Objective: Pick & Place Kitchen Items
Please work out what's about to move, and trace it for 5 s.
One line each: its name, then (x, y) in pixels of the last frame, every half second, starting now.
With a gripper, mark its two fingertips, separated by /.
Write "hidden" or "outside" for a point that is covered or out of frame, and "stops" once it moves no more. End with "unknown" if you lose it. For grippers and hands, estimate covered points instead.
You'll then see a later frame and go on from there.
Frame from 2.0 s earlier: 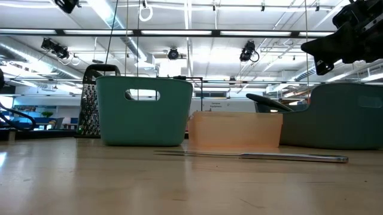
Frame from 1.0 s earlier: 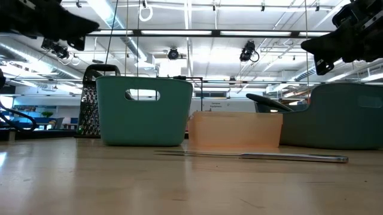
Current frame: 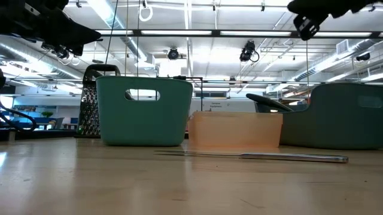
robot's left gripper: (100, 37)/(100, 36) (100, 35)/(100, 35) (100, 35)/(100, 35) (100, 35)/(100, 35) (103, 22)/(103, 21) (128, 31)/(128, 31) (153, 61)/(153, 61) (170, 108)/(170, 108) (171, 134)/(171, 134) (165, 119)/(165, 119) (176, 45)/(171, 45)
robot's right gripper: (291, 7)/(290, 8) (291, 36)/(285, 48) (299, 105)/(292, 110) (318, 149)/(309, 145) (329, 158)/(320, 154) (332, 161)/(321, 157) (340, 164)/(326, 160) (337, 165)/(324, 161) (335, 164)/(321, 161) (330, 163)/(318, 160) (325, 162)/(314, 159)

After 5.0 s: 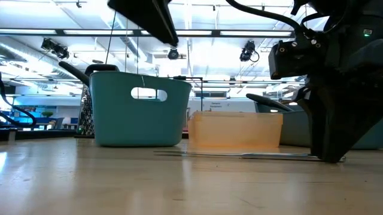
robot's left gripper: (176, 45)/(171, 45) (159, 77)/(155, 76) (165, 85)/(161, 83) (163, 92)/(160, 92) (159, 92)/(158, 92) (148, 91)/(147, 90) (150, 92)/(147, 90) (150, 76)/(141, 71) outside outside (154, 12)/(154, 12)
robot's right gripper: (325, 162)/(314, 159) (324, 162)/(313, 158) (321, 161)/(310, 158) (321, 161)/(310, 157) (319, 160)/(308, 157) stops

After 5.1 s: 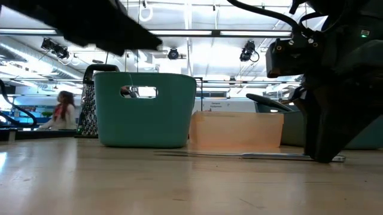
robot's left gripper: (158, 41)/(157, 41) (183, 110)/(183, 110) (178, 134)/(178, 134) (174, 150)/(174, 150) (174, 154)/(174, 154) (174, 155)/(174, 155) (173, 156)/(173, 156) (176, 148)/(175, 153) (185, 142)/(181, 156) (184, 150)/(181, 161) (183, 154)/(181, 162)
robot's right gripper: (315, 159)/(305, 156) (313, 158)/(303, 155) (313, 158)/(303, 155) (312, 158)/(303, 155) (318, 159)/(307, 157) (328, 162)/(317, 160) (329, 162)/(321, 161) (326, 162)/(319, 160) (326, 162)/(318, 159) (329, 173)/(321, 168) (326, 171)/(318, 166)

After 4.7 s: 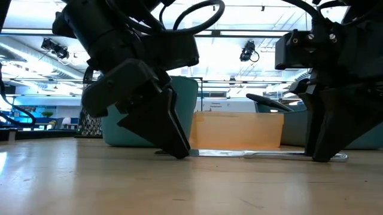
silver table knife: (251, 154) (251, 154) (251, 153) (249, 152) (247, 151) (247, 150) (247, 150) (247, 149) (247, 149) (247, 149) (235, 108)
robot's left gripper: (184, 153)/(181, 162) (183, 155)/(181, 162) (182, 156)/(180, 162) (183, 153)/(182, 162) (183, 155)/(181, 163) (180, 160)/(180, 161) (178, 160)/(178, 161) (180, 159)/(179, 161) (154, 43)/(149, 40) outside (97, 19)/(97, 18)
robot's right gripper: (326, 172)/(318, 167) (324, 170)/(317, 166) (319, 168)/(314, 163) (316, 165)/(311, 160) (319, 163)/(316, 159) (325, 168)/(319, 164) (335, 160)/(324, 157) (325, 158)/(323, 157) (323, 157)/(321, 156) (317, 156)/(315, 155) (309, 154)/(307, 154)

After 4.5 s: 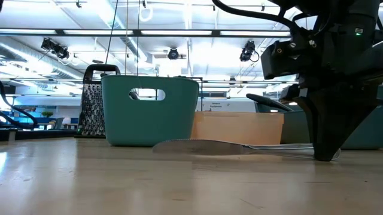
silver table knife: (247, 149) (235, 108) (224, 66) (218, 29) (233, 8) (232, 32) (228, 71) (230, 97) (233, 119) (235, 127) (235, 128)
robot's left gripper: outside (97, 19)/(97, 18) (97, 30)/(96, 29) stops
robot's right gripper: (317, 156)/(315, 155) (309, 154)/(307, 154) (302, 148)/(300, 148) (257, 36)/(256, 37) outside (247, 42)/(247, 43) (246, 87)/(247, 88) (253, 106)/(254, 106) (253, 119)/(254, 120) (254, 130)/(255, 131) (254, 130)/(255, 131)

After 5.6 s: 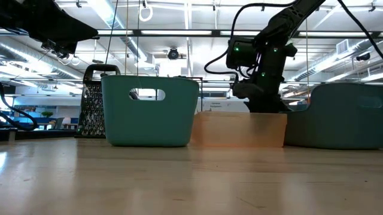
silver table knife: (235, 134) (238, 142) stops
robot's left gripper: (96, 33)/(95, 32) (96, 35)/(95, 34) (96, 35)/(95, 34) (91, 32)/(90, 31) (89, 24)/(88, 23) outside (117, 9)/(114, 7) (123, 38)/(110, 31) (130, 75)/(118, 74) (124, 93)/(116, 93) (120, 97)/(115, 98)
robot's right gripper: (253, 134)/(254, 134) (249, 137)/(252, 138) (229, 119)/(233, 120) (206, 55)/(206, 55) (243, 19)/(243, 19) (262, 7)/(262, 7) outside (324, 3)/(324, 4) (323, 16)/(323, 16) stops

